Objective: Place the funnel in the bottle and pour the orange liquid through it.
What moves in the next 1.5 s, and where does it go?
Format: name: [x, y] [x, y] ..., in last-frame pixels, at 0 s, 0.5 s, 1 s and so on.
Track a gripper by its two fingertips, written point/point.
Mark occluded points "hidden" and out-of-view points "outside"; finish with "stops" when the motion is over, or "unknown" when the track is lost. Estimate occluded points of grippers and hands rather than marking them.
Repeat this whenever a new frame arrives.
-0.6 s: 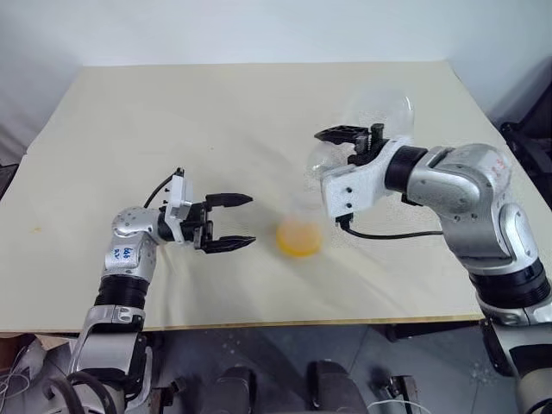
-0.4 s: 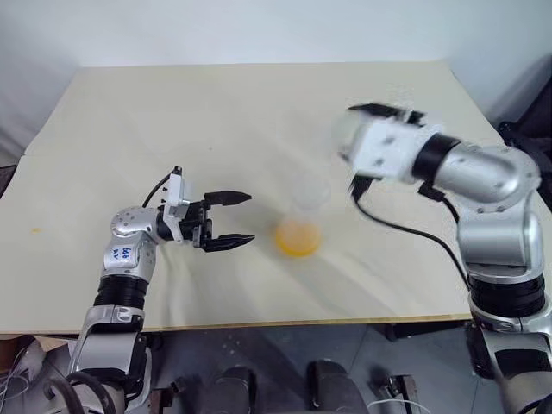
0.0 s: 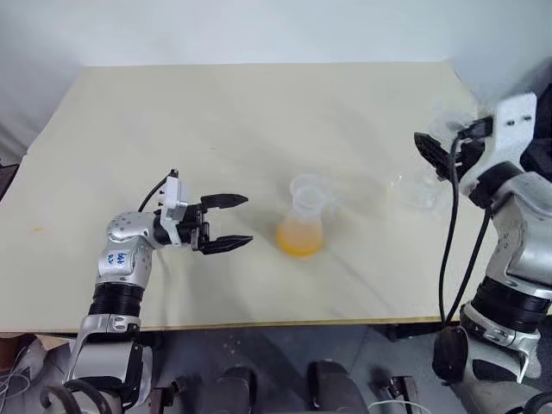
clear plastic bottle: [436, 161] [428, 185] stops
left gripper: [248, 199]/[254, 237] [247, 196]/[252, 235] [246, 195]/[250, 233] [244, 190]/[249, 227]
right gripper: [415, 133]/[460, 129] [419, 153]/[464, 148] [426, 141]/[474, 132] [431, 128]/[480, 115]

